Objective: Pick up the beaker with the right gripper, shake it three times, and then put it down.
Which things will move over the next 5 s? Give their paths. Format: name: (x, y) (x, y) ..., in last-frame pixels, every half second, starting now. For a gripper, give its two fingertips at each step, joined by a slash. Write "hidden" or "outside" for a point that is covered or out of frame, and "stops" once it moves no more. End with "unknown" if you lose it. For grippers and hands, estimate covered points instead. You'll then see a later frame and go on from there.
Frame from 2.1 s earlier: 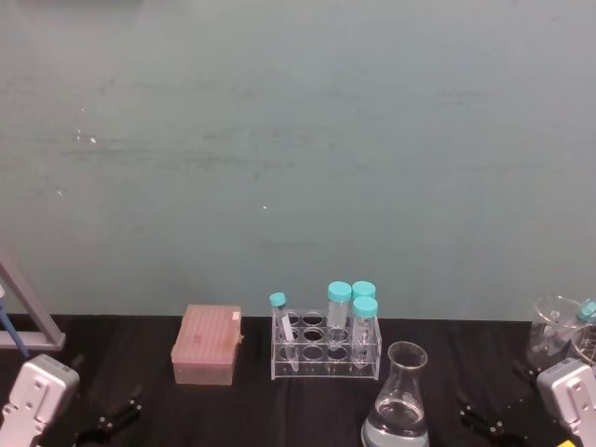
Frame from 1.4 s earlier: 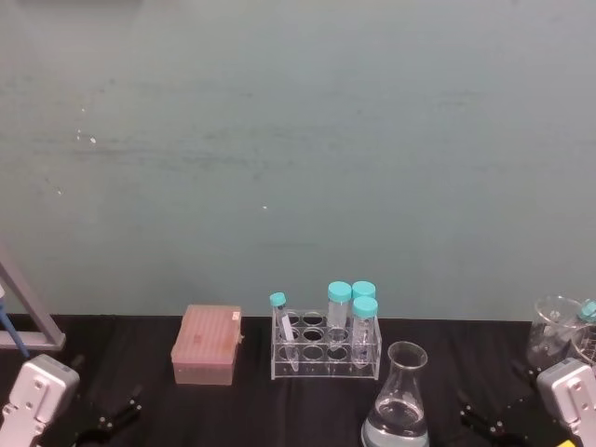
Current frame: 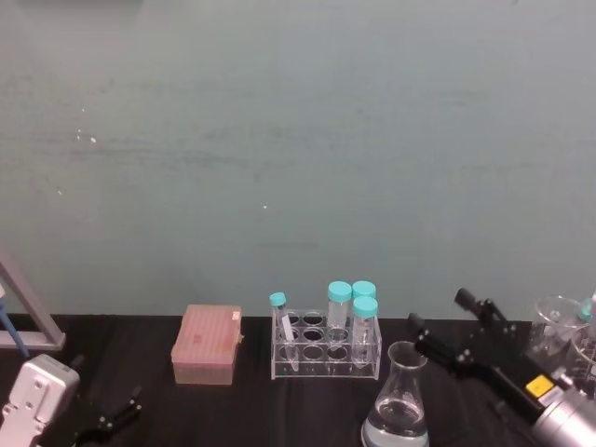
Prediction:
robot's right gripper: (411, 322)/(458, 297) (402, 370)/(447, 349) (404, 389)/(450, 370) (400, 396)/(446, 376) (390, 388)/(435, 369) (379, 381)/(423, 363) (375, 371)/(420, 353) (373, 371)/(418, 352) (371, 374)/(417, 352) (374, 372)/(419, 351) (378, 370)/(414, 353)

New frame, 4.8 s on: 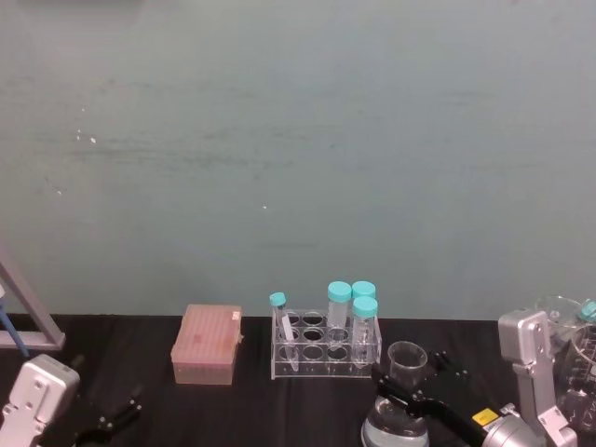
glass conical flask with clear liquid: (398, 406) (399, 404) (399, 404) (413, 382) (399, 378) (422, 371) (446, 365) (470, 353) (480, 346) (444, 370) (436, 389)
robot's right gripper: (375, 372)/(418, 352) (385, 367)/(408, 356) (386, 366)/(407, 357) (398, 340)/(419, 329) (399, 328)/(418, 324) (418, 317)/(426, 328) (406, 330)/(426, 321) (443, 340)/(457, 316) (436, 342)/(449, 318) (429, 328)/(451, 319) (424, 345)/(445, 338)

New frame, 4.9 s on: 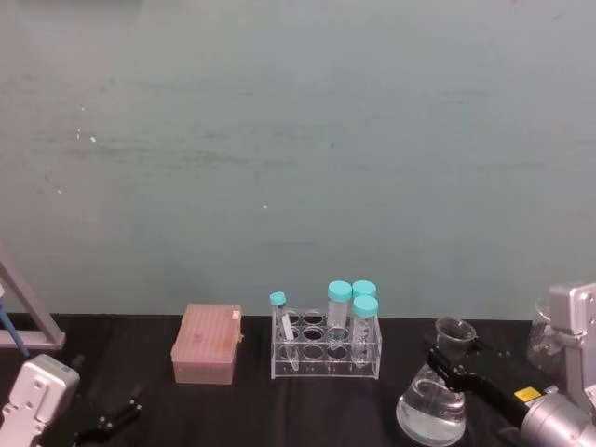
glass conical flask with clear liquid: (437, 388) (434, 390) (434, 390) (402, 377) (403, 377) (454, 379) (476, 368) (494, 357) (462, 363) (438, 373) (437, 374)
robot's right gripper: (427, 342)/(448, 336) (423, 346)/(444, 339) (423, 346)/(445, 339) (422, 322)/(434, 332) (429, 324)/(436, 339) (441, 333)/(462, 325) (456, 342)/(474, 321) (454, 347)/(469, 324) (440, 326)/(461, 314) (428, 327)/(449, 321) (426, 330)/(447, 322)

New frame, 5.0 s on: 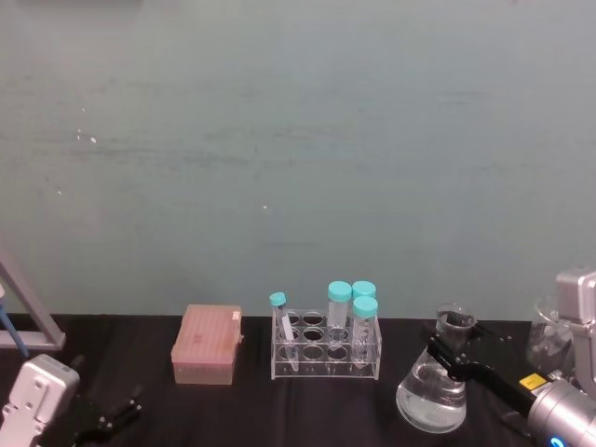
glass conical flask with clear liquid: (437, 374) (437, 374) (433, 376) (414, 349) (441, 358) (468, 366) (490, 360) (483, 369) (454, 382) (439, 386) (435, 386)
robot's right gripper: (426, 330)/(447, 322) (426, 329)/(447, 321) (424, 329)/(445, 321) (440, 290)/(448, 303) (440, 298)/(446, 313) (447, 324)/(469, 316) (459, 335)/(480, 315) (460, 333)/(482, 318) (447, 330)/(466, 331) (437, 336)/(457, 333) (434, 337)/(456, 331)

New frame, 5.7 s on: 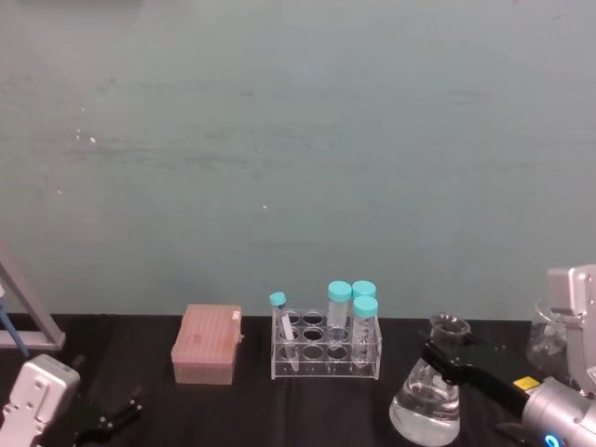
glass conical flask with clear liquid: (430, 386) (413, 387) (409, 392) (406, 397) stops
robot's right gripper: (420, 339)/(441, 333) (398, 342)/(419, 333) (393, 351)/(413, 342) (388, 358)/(408, 348) (386, 361)/(407, 351) stops

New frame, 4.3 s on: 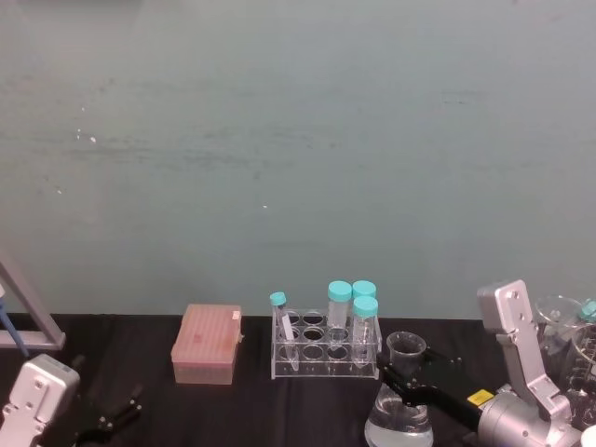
glass conical flask with clear liquid: (400, 398) (401, 399) (404, 400) (405, 401) (398, 404) (397, 404) (396, 404) stops
robot's right gripper: (382, 361)/(402, 351) (383, 362)/(403, 352) (385, 362)/(406, 352) (387, 363)/(408, 353) (380, 367)/(400, 356) (378, 366)/(398, 356) (377, 366)/(398, 356) (377, 367)/(397, 357) (371, 370)/(402, 354) (365, 374)/(410, 352) (368, 383)/(413, 360)

